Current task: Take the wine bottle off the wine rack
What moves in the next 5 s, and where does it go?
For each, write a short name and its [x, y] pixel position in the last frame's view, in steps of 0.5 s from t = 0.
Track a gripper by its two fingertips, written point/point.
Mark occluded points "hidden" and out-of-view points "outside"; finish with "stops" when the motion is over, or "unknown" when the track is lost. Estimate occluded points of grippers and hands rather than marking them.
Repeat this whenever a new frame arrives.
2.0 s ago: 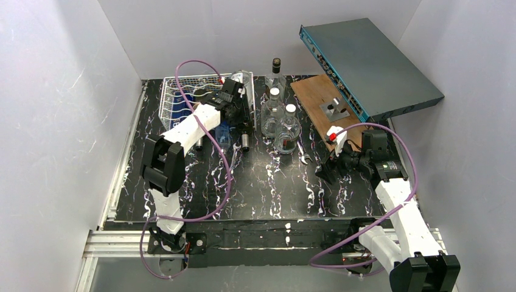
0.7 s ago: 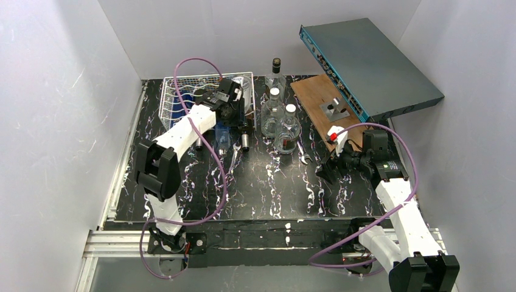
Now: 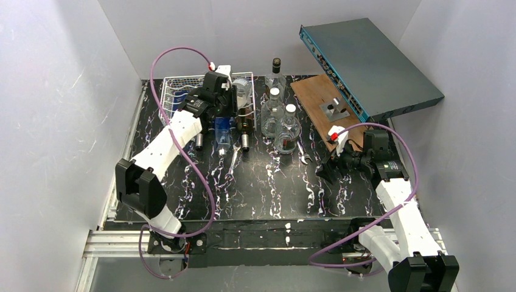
left gripper: [236, 115]/[227, 116] [237, 115]/[227, 116] [238, 122]/[229, 124] [240, 126]/[230, 129] [242, 129]/[232, 132] [245, 130]/[234, 133] [246, 130]/[235, 134] [246, 129]/[235, 133] [245, 127]/[235, 130] stops

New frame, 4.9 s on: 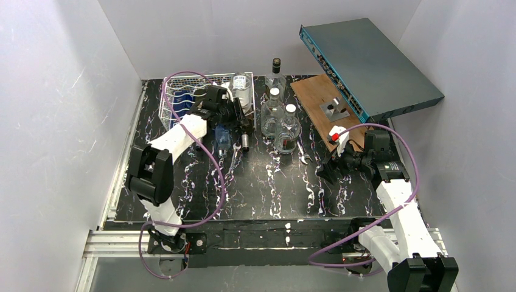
clear glass bottle with dark cap: [240, 95] [239, 99] [237, 102] [234, 105] [232, 106] [230, 105] [228, 107] [226, 116] [231, 134] [241, 152] [246, 160]
left gripper: [244, 123]/[235, 126] [241, 128]/[232, 131] [238, 132]/[228, 136] [233, 133]/[224, 137] [231, 135]/[221, 138] [231, 135]/[221, 138] [230, 138]/[220, 142] [228, 146]/[218, 152] [229, 160]/[221, 169] [235, 174]/[227, 184] [243, 178]/[235, 188]

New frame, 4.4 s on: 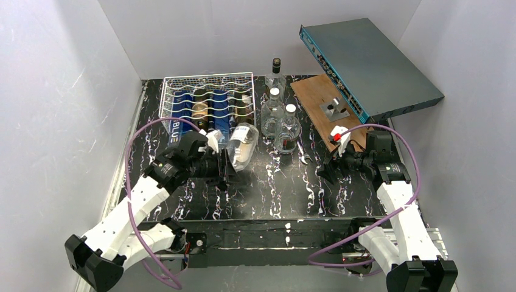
clear glass bottle with dark cap: [239, 150] [244, 158] [249, 165] [254, 173] [258, 175] [262, 174] [265, 172] [268, 170] [270, 169] stops
left gripper: [232, 173]/[225, 183] [241, 177]/[233, 187] [250, 181]/[241, 191] [259, 185]/[249, 195] [264, 185]/[255, 194] [268, 181]/[259, 191] [272, 174]/[263, 186] [277, 168]/[267, 182] [279, 165]/[268, 180] [272, 164]/[263, 177] [247, 171]/[238, 180]
right gripper: [317, 172]/[331, 183] [317, 172]/[332, 183] [317, 172]/[332, 184] [317, 172]/[333, 184] [317, 172]/[333, 184] [317, 172]/[333, 184] [317, 172]/[333, 184] [317, 172]/[333, 184] [317, 172]/[333, 184] [317, 174]/[334, 186] [318, 180]/[338, 191]

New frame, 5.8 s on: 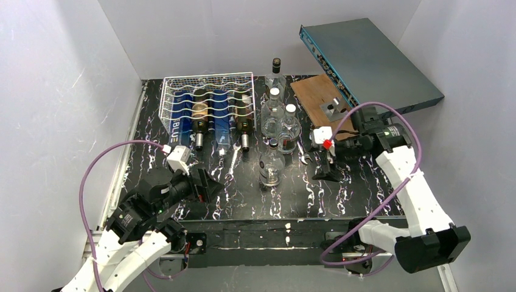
clear glass bottle with dark cap: [272, 165] [272, 165] [272, 165] [274, 165] [280, 163] [295, 158] [302, 152] [309, 144] [313, 140] [314, 142] [310, 145]
right gripper: [313, 177]/[338, 181] [286, 166]/[310, 168] [271, 162]/[294, 164] [271, 158]/[292, 160] [279, 153]/[297, 157] [294, 145]/[309, 151] [298, 139]/[314, 146] [303, 131]/[317, 140] [307, 127]/[320, 136] stops

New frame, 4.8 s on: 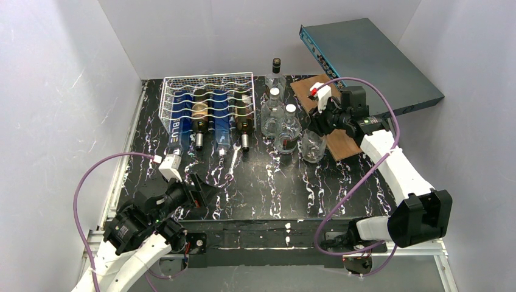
left gripper: [221, 189]/[205, 206] [221, 189]/[205, 206] [221, 188]/[206, 205] [222, 185]/[208, 200] [220, 180]/[209, 194] [219, 171]/[214, 185] [223, 164]/[222, 178] [228, 147]/[227, 160] [232, 128]/[230, 141] [238, 130]/[234, 143] [240, 132]/[235, 143]
right gripper: [309, 127]/[322, 136] [306, 130]/[321, 139] [304, 132]/[320, 142] [306, 130]/[328, 142] [307, 151]/[334, 160] [303, 186]/[329, 189] [287, 191]/[312, 199] [286, 197]/[310, 204] [289, 204]/[310, 209] stops

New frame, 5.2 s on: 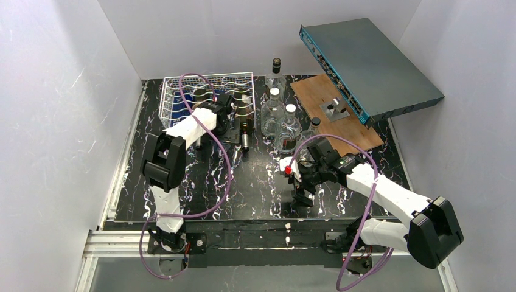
blue square glass bottle: [222, 121] [222, 121] [222, 121] [222, 122] [221, 127] [220, 134] [220, 141] [218, 150] [216, 159] [213, 172] [211, 181]
left gripper: [240, 132]/[235, 144] [239, 131]/[231, 140] [237, 134]/[227, 139] [231, 136]/[221, 138] [227, 139]/[216, 142] [225, 147]/[214, 151] [224, 155]/[212, 159] [221, 164]/[209, 169] [218, 173]/[204, 178] [214, 184]/[199, 190] [212, 194]/[197, 198]

